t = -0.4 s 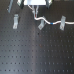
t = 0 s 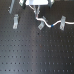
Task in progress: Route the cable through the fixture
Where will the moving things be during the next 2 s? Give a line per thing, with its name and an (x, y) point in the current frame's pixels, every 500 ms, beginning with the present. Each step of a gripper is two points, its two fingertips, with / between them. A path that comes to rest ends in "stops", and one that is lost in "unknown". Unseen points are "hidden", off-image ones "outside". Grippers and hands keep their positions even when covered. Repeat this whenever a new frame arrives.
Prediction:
white cable with blue tape: (49, 26) (50, 30) (50, 30) (51, 28) (51, 27)
robot gripper: (36, 19)/(38, 19) (39, 18)/(40, 17) (39, 15)/(40, 14) (39, 18)/(41, 17) (40, 19)/(41, 18)

